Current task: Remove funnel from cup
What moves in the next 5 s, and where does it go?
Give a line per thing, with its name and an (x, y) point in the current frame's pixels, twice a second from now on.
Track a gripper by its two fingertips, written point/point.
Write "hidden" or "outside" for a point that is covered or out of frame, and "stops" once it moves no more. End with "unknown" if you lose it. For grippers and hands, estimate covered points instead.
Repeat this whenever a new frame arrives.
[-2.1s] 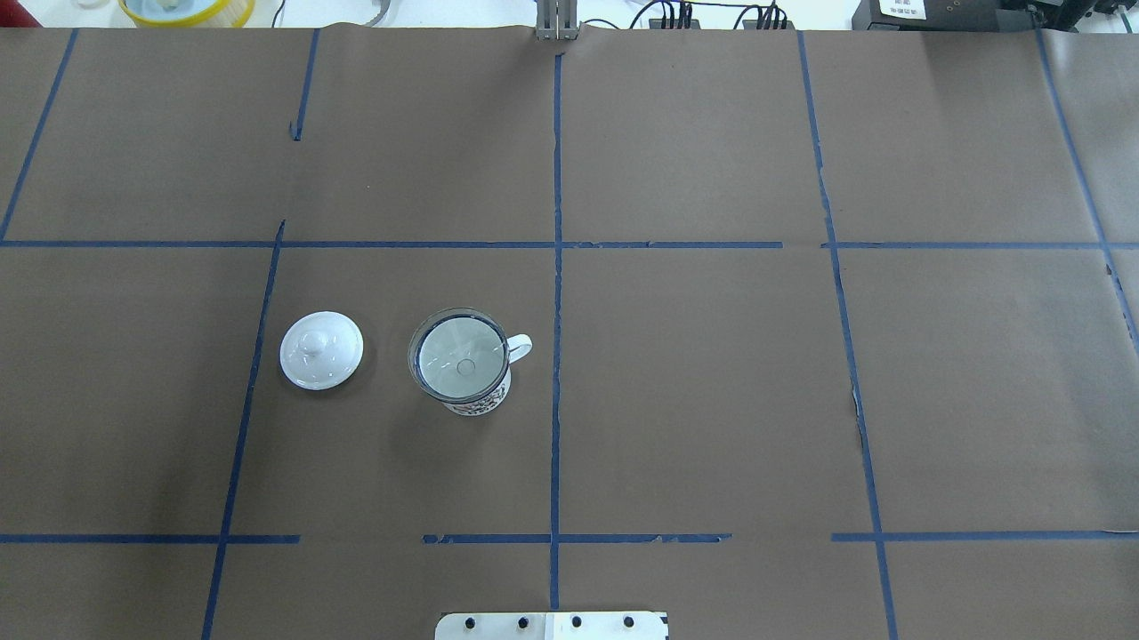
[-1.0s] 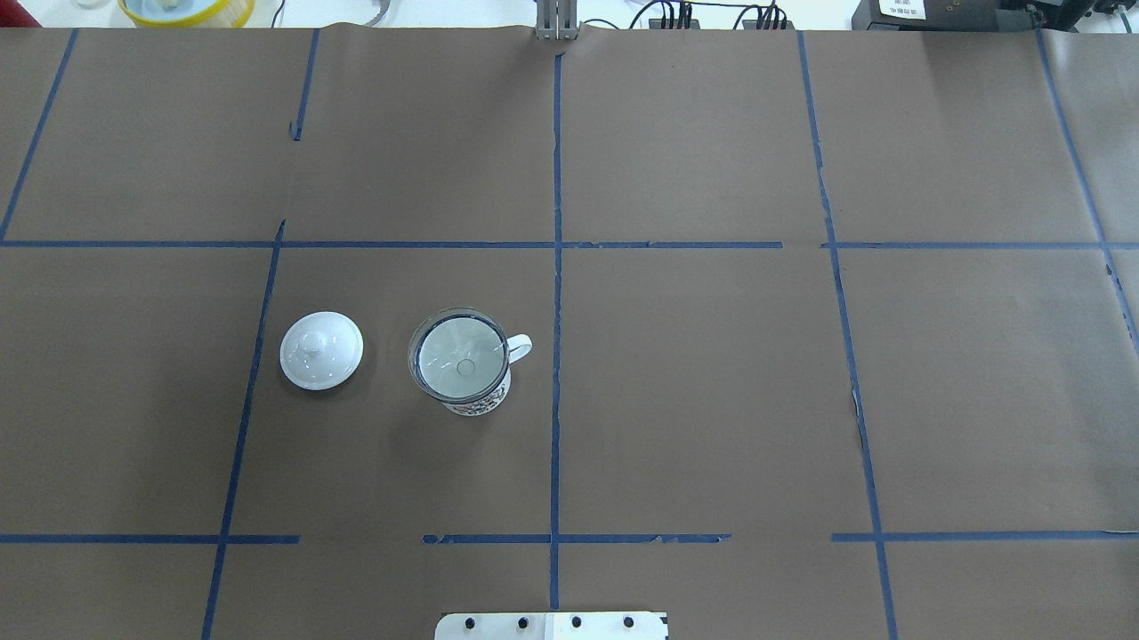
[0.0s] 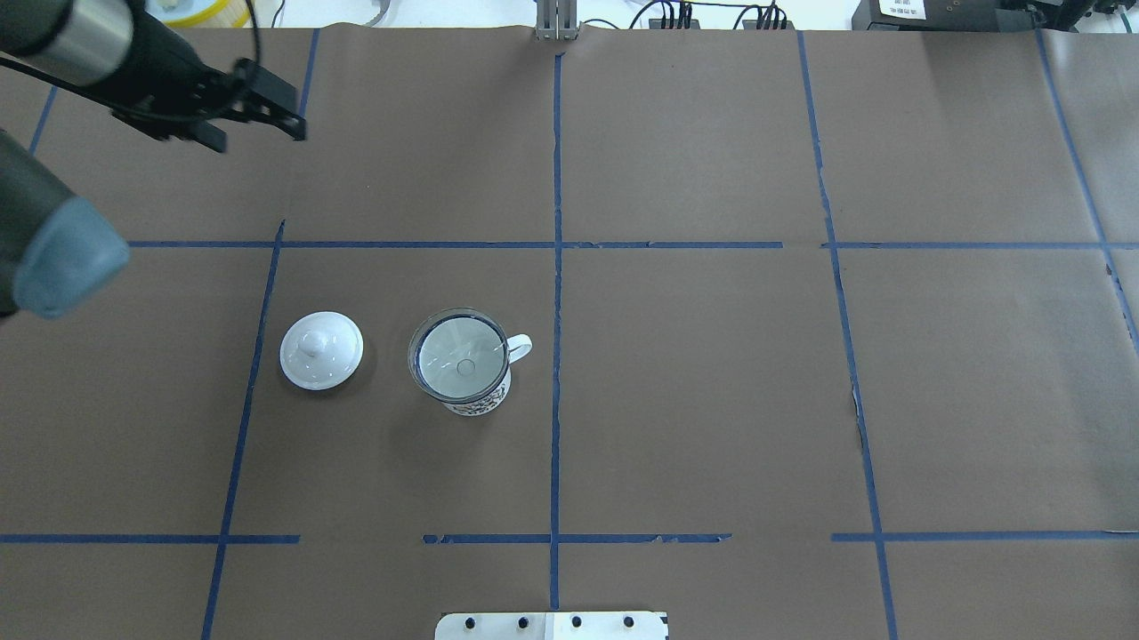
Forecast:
clear glass funnel: (459, 357) (459, 357) (459, 357) (459, 357) (459, 357) (460, 357) (454, 354) (439, 338) (448, 269) (465, 145) (434, 89)
robot's left gripper: (227, 140)/(301, 130) (409, 287)/(487, 268) (457, 339)/(530, 320) (466, 346)/(538, 329) (475, 345)/(538, 331) (499, 342)/(522, 337) (508, 340)/(510, 340) (489, 327)/(492, 327) (494, 232)/(497, 230) (478, 83)/(479, 80) (412, 31)/(413, 28)

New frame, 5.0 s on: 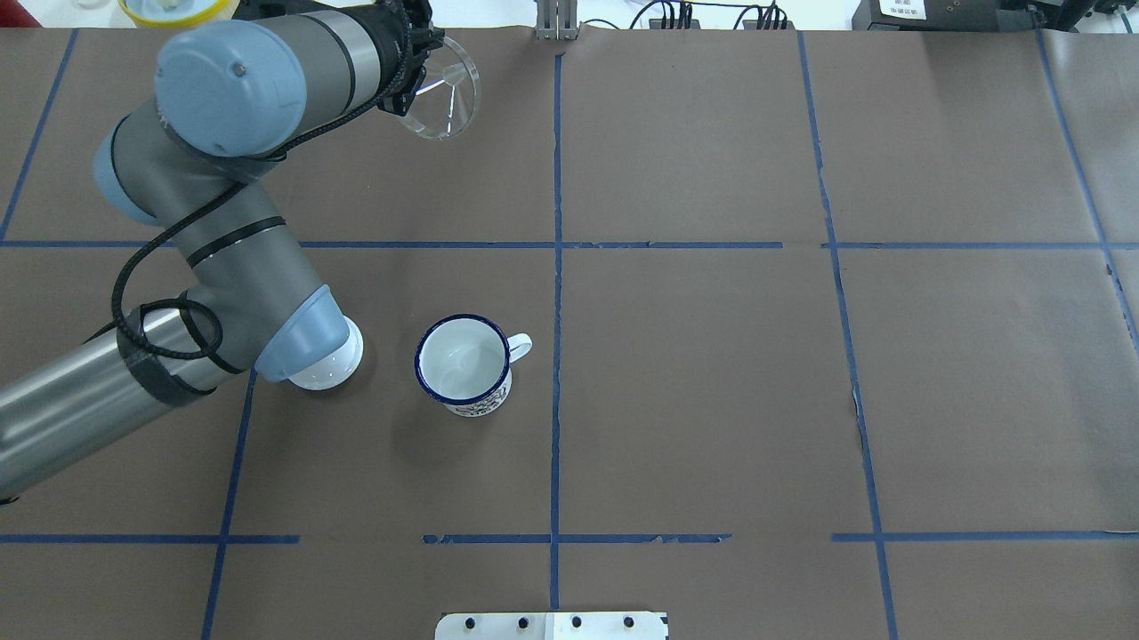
clear glass funnel: (438, 89) (378, 92) (365, 121) (361, 130) stops
robot's left gripper: (418, 31)/(418, 28) (367, 59)/(368, 57) (365, 91)/(366, 89) (367, 98)/(374, 73) (351, 126)/(387, 77) (318, 172)/(387, 156) (276, 217)/(351, 212) (255, 278)/(328, 277) (281, 310)/(349, 310) (293, 332)/(359, 335) (285, 336)/(352, 338)

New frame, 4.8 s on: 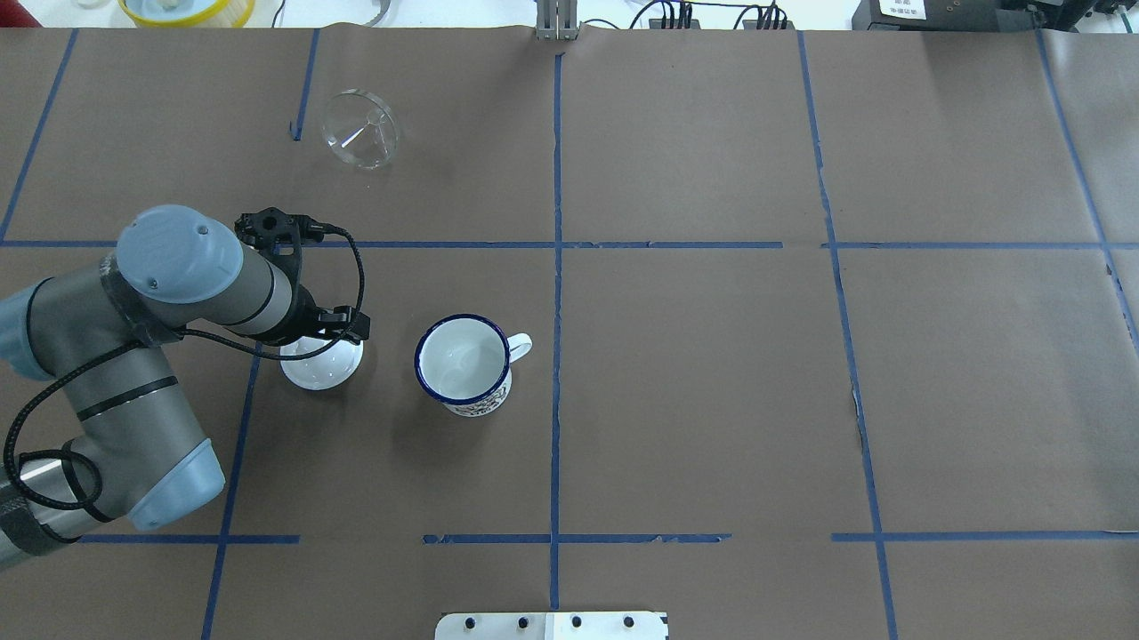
white round lid: (322, 350) (322, 350) (322, 350) (322, 350) (322, 348) (345, 336) (383, 338) (424, 351) (463, 363) stops
robot's left gripper: (290, 334)/(356, 337) (278, 339)/(345, 342) (280, 340)/(344, 342) (300, 341)/(332, 342) (303, 338)/(329, 339) (310, 330)/(339, 330) (390, 316)/(421, 309) (437, 342)/(467, 334) (446, 353)/(475, 346) stops

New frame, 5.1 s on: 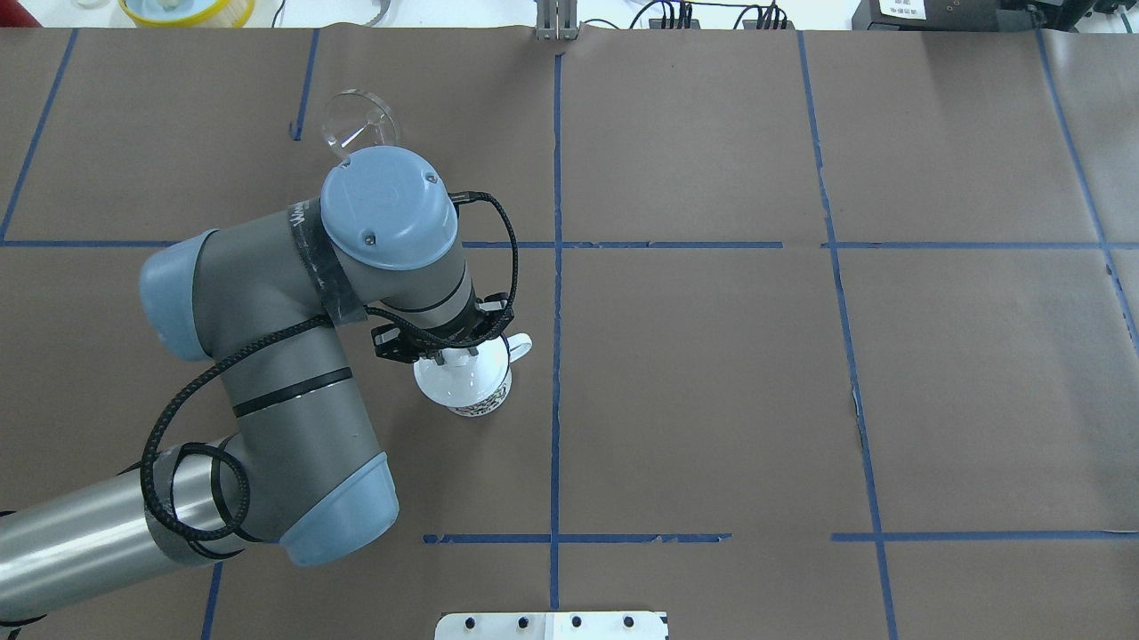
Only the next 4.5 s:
robot's left gripper: (443, 355)/(472, 347) (445, 354)/(474, 347) (444, 352)/(473, 345) (439, 346)/(471, 337) (407, 339)/(484, 319) (279, 252)/(362, 254) outside/(71, 175) outside outside outside

